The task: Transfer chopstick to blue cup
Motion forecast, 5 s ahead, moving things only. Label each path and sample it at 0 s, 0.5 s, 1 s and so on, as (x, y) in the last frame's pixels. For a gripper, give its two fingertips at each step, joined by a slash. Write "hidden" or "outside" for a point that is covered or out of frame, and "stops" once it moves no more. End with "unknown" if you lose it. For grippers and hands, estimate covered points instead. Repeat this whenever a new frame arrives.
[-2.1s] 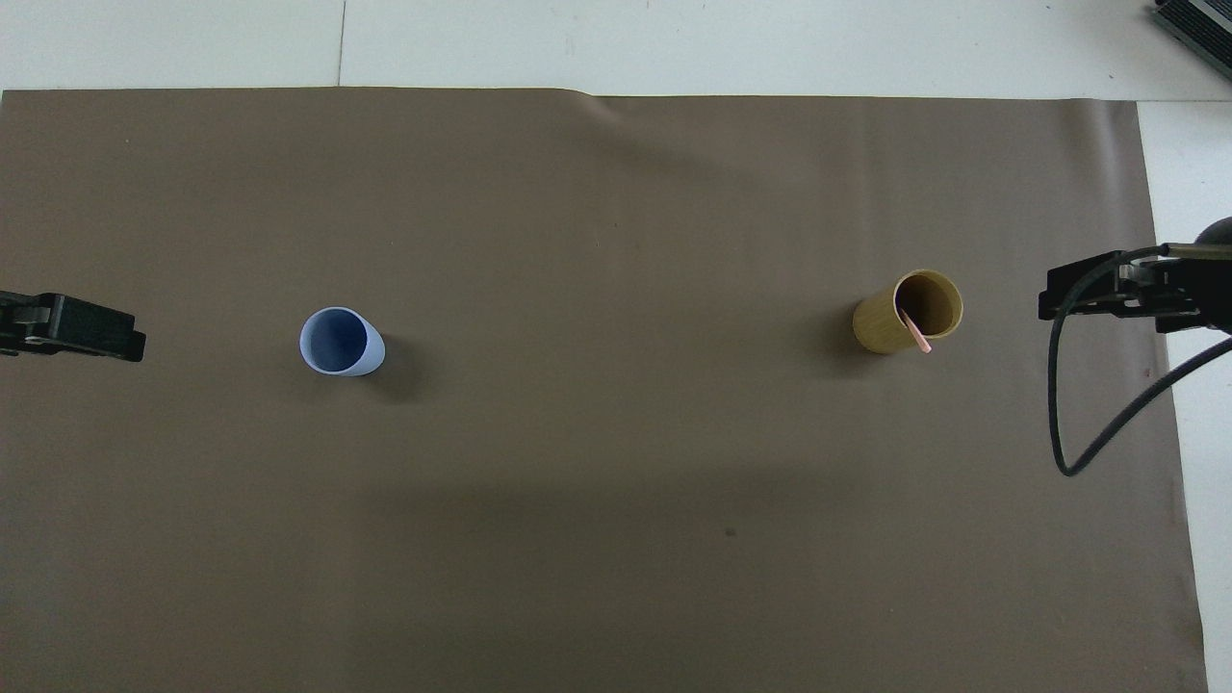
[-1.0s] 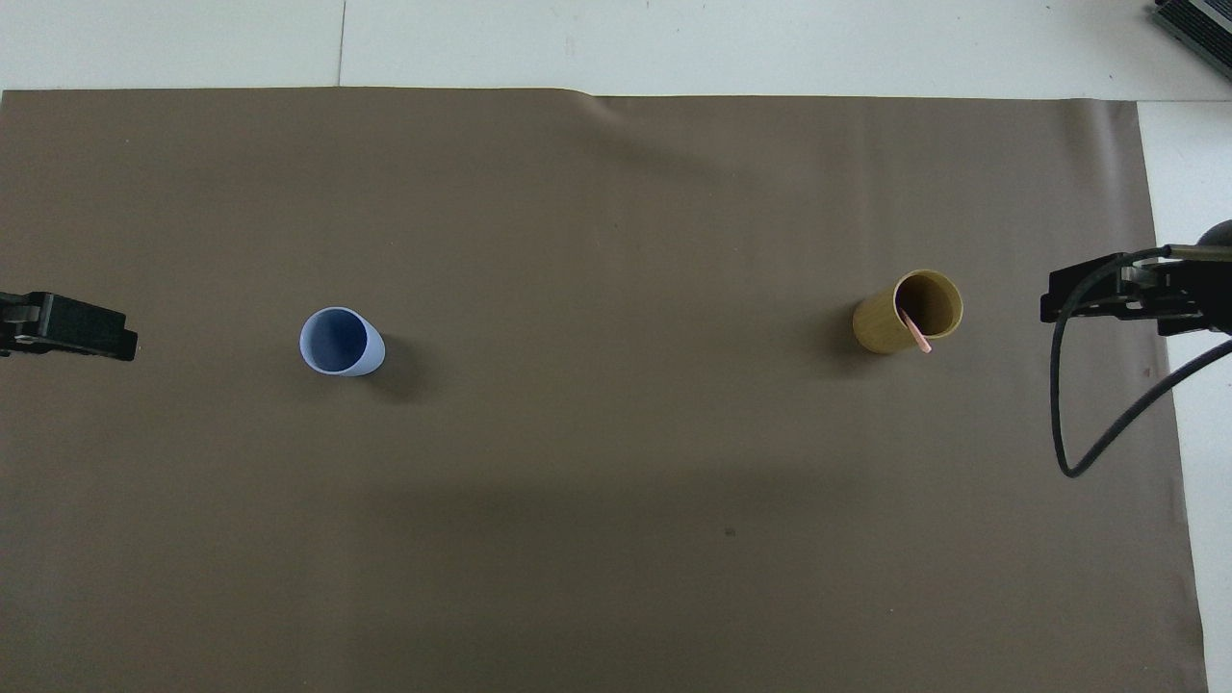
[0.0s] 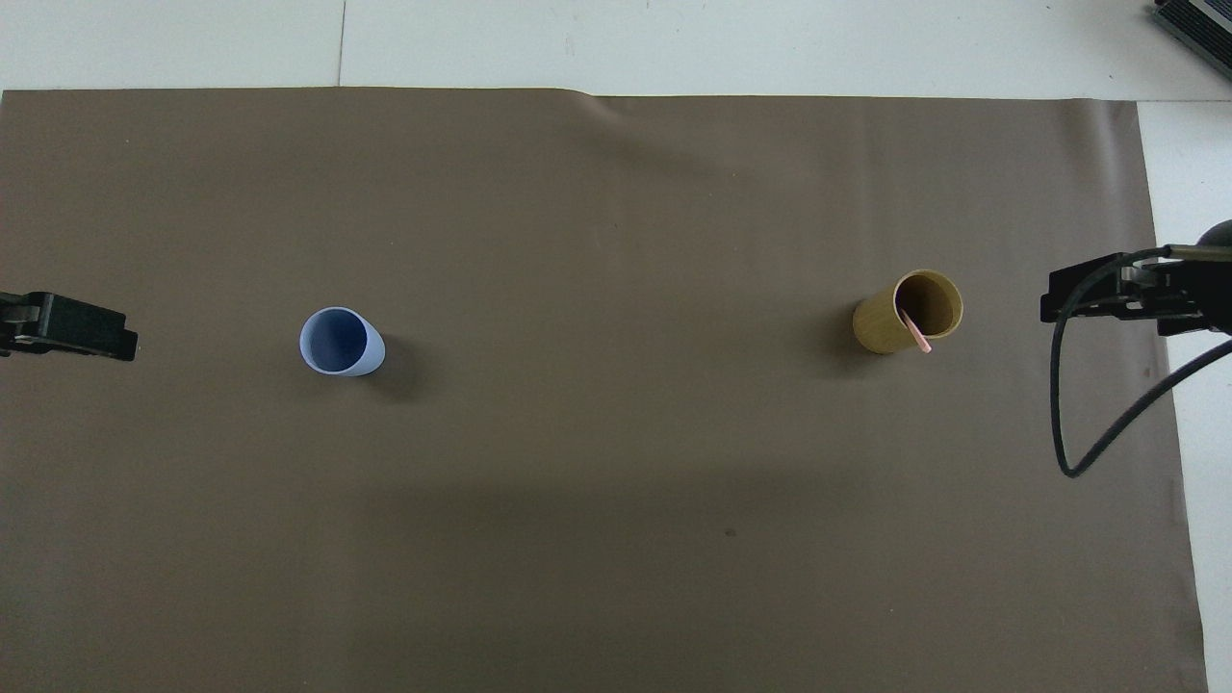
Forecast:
blue cup: (341, 343) (341, 343) (341, 343) (341, 343) (341, 343) (342, 340) (381, 313) (469, 322) (574, 359) (613, 372) (614, 370)
robot's left gripper: (124, 350)/(7, 349) (124, 350)/(7, 349) (189, 298)/(88, 302) (286, 324)/(207, 331) (343, 356)/(272, 364) (319, 355)/(301, 357) (328, 307)/(325, 307) (478, 325)/(474, 325) (548, 362)/(544, 362) (584, 375)/(581, 375) (601, 352)/(556, 357)
robot's right gripper: (1161, 319)/(1050, 308) (1161, 319)/(1050, 308) (1161, 320)/(1050, 309) (1160, 321)/(1048, 310) (1159, 322)/(1048, 311) (1159, 322)/(1048, 311) (1168, 322)/(1057, 309) (1167, 321)/(1056, 308) (1150, 315)/(1041, 304) (1106, 306)/(1001, 299) (1039, 303)/(941, 308)

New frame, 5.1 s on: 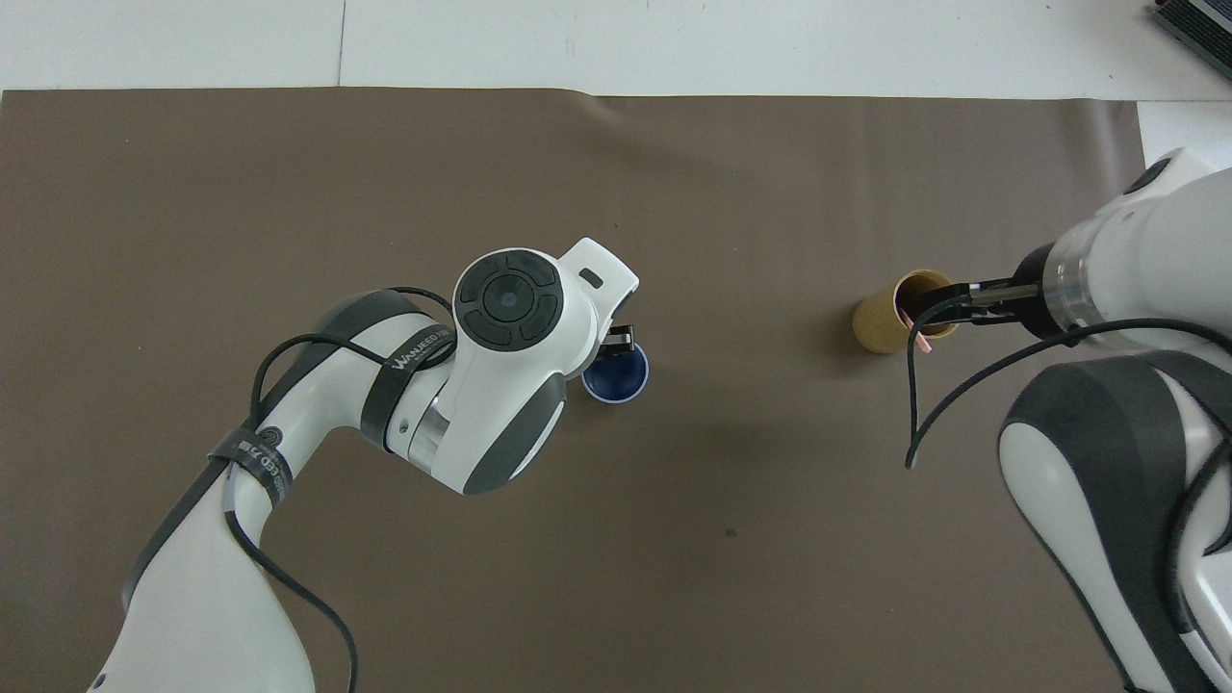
pink chopstick: (912, 329) (912, 329) (913, 328) (926, 320) (914, 312) (810, 325) (710, 348) hidden (599, 402) stops
robot's left gripper: (600, 349)/(547, 354) (461, 308)/(377, 321) (251, 333)/(157, 338) (117, 354)/(8, 355) (85, 372)/outside stops
robot's right gripper: (1034, 304)/(937, 311) (980, 339)/(897, 361) (941, 338)/(912, 352) (950, 322)/(941, 327) (998, 322)/(986, 326) (874, 347)/(863, 348) (687, 396)/(676, 393) (632, 395)/(622, 392) (653, 379)/(604, 364) (795, 318)/(705, 293) (1041, 309)/(934, 298)

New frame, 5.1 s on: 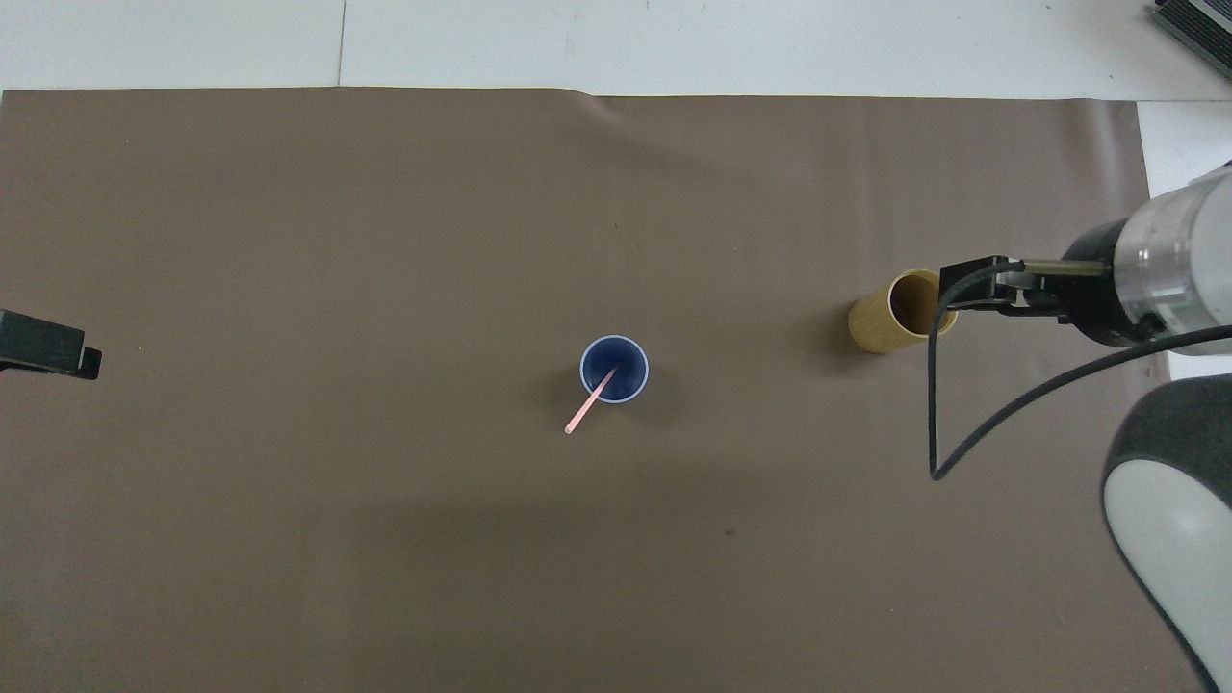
robot's right gripper: (1064, 309)/(955, 298) (1162, 334)/(1046, 325) stops

